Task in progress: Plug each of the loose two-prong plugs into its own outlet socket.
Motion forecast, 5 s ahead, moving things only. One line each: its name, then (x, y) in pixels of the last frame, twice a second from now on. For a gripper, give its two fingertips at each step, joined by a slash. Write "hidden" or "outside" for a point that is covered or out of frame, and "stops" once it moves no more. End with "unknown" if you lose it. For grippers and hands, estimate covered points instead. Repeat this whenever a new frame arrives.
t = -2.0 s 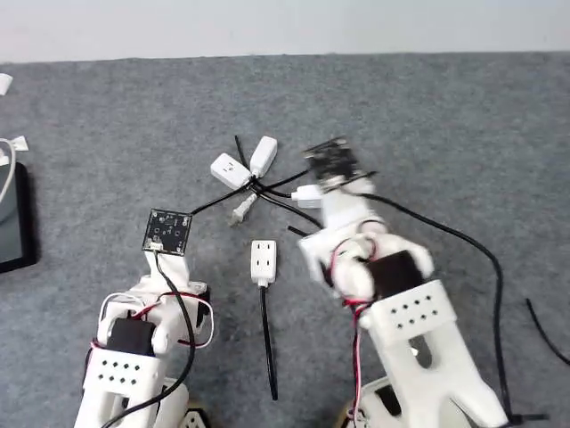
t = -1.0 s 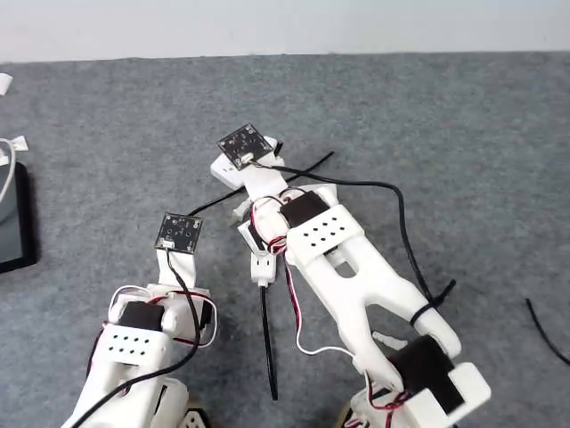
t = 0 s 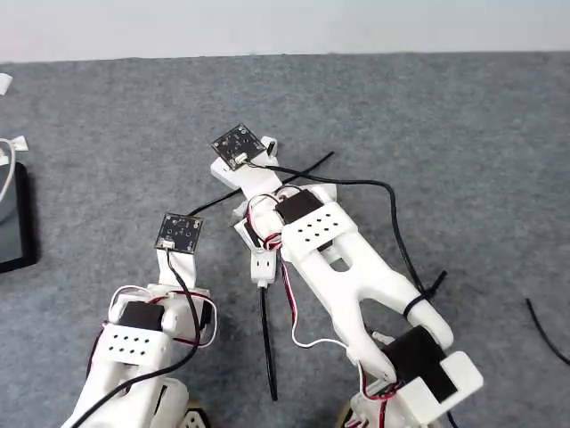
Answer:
white outlet socket: (263, 262) (263, 262) (268, 263) (267, 267) (264, 278) hidden hidden hidden hidden hidden hidden
left gripper: (181, 301)/(211, 305) (181, 301)/(211, 305) (181, 301)/(211, 305) (179, 301)/(209, 305) (175, 301)/(206, 304) (169, 299)/(200, 301) (162, 297)/(193, 298) (162, 297)/(193, 298) (172, 297)/(202, 300) (178, 297)/(208, 302) (178, 297)/(208, 303)
right gripper: (249, 257)/(281, 246) (250, 257)/(281, 246) (256, 255)/(281, 248) (254, 261)/(280, 253) (250, 277)/(275, 267) (244, 286)/(269, 274) (236, 289)/(261, 275) (297, 268)/(322, 258) (515, 287)/(531, 305) outside outside

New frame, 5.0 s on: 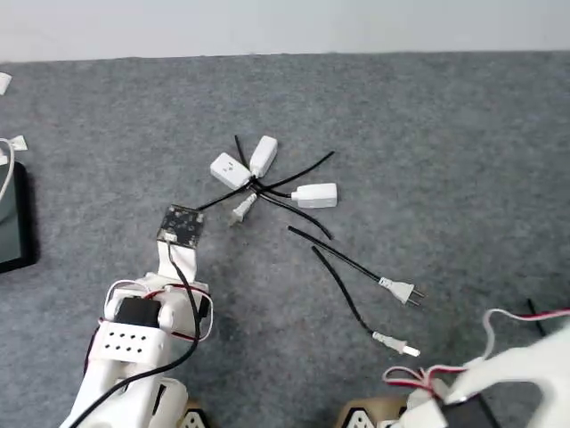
white outlet socket: (315, 195) (315, 195) (315, 196) (315, 196) (315, 195) (313, 186) (310, 183) (290, 218) (295, 277) (301, 335) (305, 330)
white outlet socket: (264, 156) (264, 156) (264, 156) (264, 156) (264, 156) (265, 154) (271, 144) hidden hidden (274, 149) (274, 149)
left gripper: (178, 297)/(208, 303) (167, 296)/(197, 304) (165, 295)/(196, 304) (164, 295)/(195, 303) (163, 294)/(194, 303) (163, 294)/(195, 301) (163, 294)/(195, 301) (163, 295)/(195, 302) (164, 298)/(197, 305) (166, 301)/(198, 309) (203, 317)/(256, 328)
right gripper: outside (427, 229)/(454, 238) (391, 222)/(408, 218) (354, 216)/(361, 197) (324, 208)/(324, 180) (321, 198)/(322, 175) (315, 198)/(322, 174) (298, 239)/(312, 216) (299, 293)/(311, 271) (300, 347)/(311, 325) (306, 343)/(317, 321)

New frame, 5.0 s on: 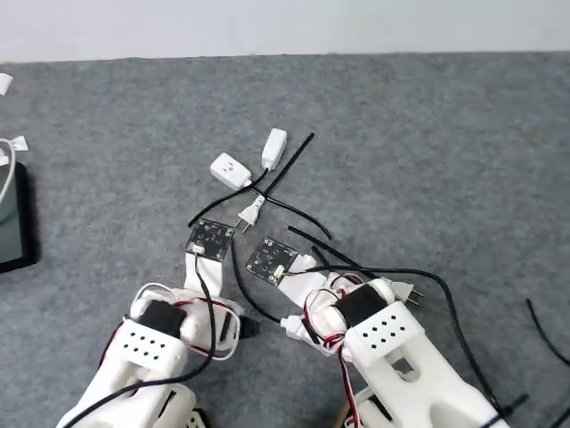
left gripper: (203, 317)/(256, 328) (218, 301)/(269, 308) (236, 280)/(269, 285) (235, 262)/(261, 268) (232, 257)/(258, 261) (244, 276)/(270, 277) (246, 275)/(273, 275) (246, 268)/(273, 269) (247, 261)/(273, 263) (248, 255)/(279, 262) (237, 243)/(289, 252)
right gripper: (306, 343)/(317, 321) (306, 343)/(317, 321) (329, 335)/(349, 309) (352, 321)/(377, 302) (354, 317)/(379, 299) stops

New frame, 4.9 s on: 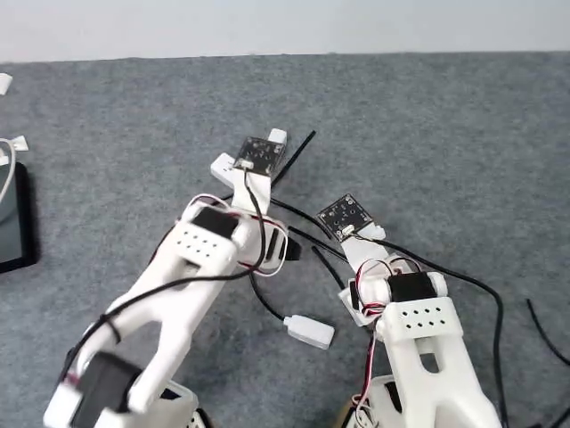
left gripper: (242, 241)/(299, 252) (216, 251)/(248, 251) (205, 259)/(237, 267) (211, 270)/(251, 277) (218, 281)/(266, 288) (238, 304)/(291, 312) (277, 326)/(330, 340) (289, 316)/(347, 321) (293, 318)/(348, 316) (294, 327)/(340, 325) (295, 337)/(332, 333)
right gripper: (354, 316)/(379, 299) (354, 316)/(379, 299) (354, 315)/(379, 299) (354, 314)/(379, 298) (354, 313)/(379, 297) (358, 310)/(383, 296) (367, 307)/(392, 295) stops

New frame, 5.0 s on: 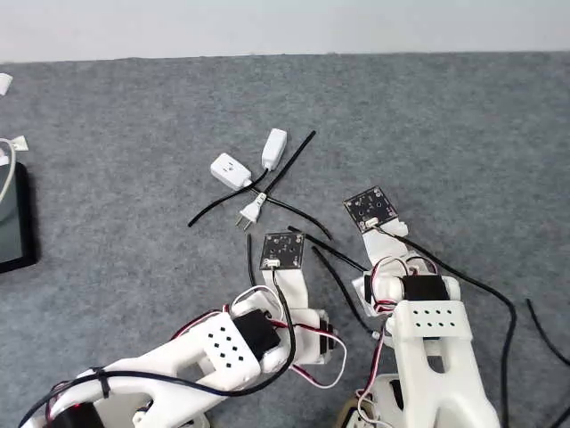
white outlet socket: hidden hidden hidden (281, 287) (270, 302) (256, 321) (242, 341) hidden (233, 312) (238, 307) (242, 303)
white two-prong plug: (252, 210) (252, 210) (252, 210) (252, 210) (257, 211) (264, 211) (271, 211) (271, 208) (271, 199) (270, 193) (270, 190)
left gripper: (295, 337)/(332, 333) (290, 336)/(329, 328) (297, 324)/(326, 315) (280, 301)/(309, 284) (265, 303)/(292, 295) (249, 311)/(276, 317) (233, 319)/(259, 338) (218, 315)/(242, 331) (226, 299)/(252, 313) (230, 283)/(264, 296) (226, 274)/(273, 286)

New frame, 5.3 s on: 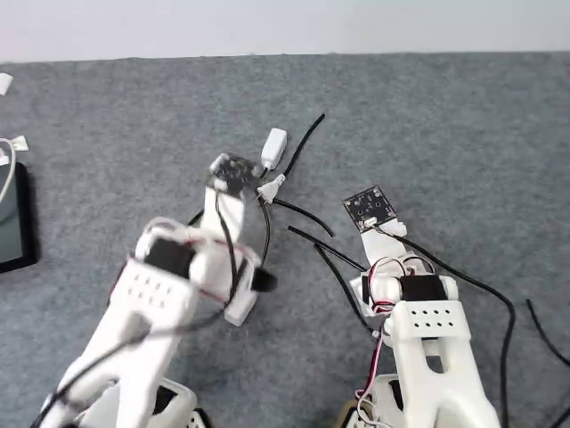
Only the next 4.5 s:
white outlet socket: (242, 303) hidden hidden hidden hidden hidden (212, 280) stops
white two-prong plug: (270, 190) (270, 190) (276, 193) (284, 200) stops
left gripper: (220, 273)/(275, 284) (232, 295)/(262, 316) (218, 284)/(241, 301) (201, 282)/(224, 298) (196, 281)/(219, 297) (195, 281)/(226, 303) (194, 279)/(232, 304) (190, 275)/(229, 294) (177, 282)/(213, 295) (158, 301)/(191, 308)
right gripper: (365, 307)/(391, 295) (365, 307)/(391, 295) (365, 307)/(391, 295) (365, 307)/(391, 295) (361, 308)/(387, 297) (360, 309)/(386, 297) (360, 309)/(386, 297) (360, 309)/(386, 297) (357, 314)/(382, 301) (350, 325)/(375, 309)

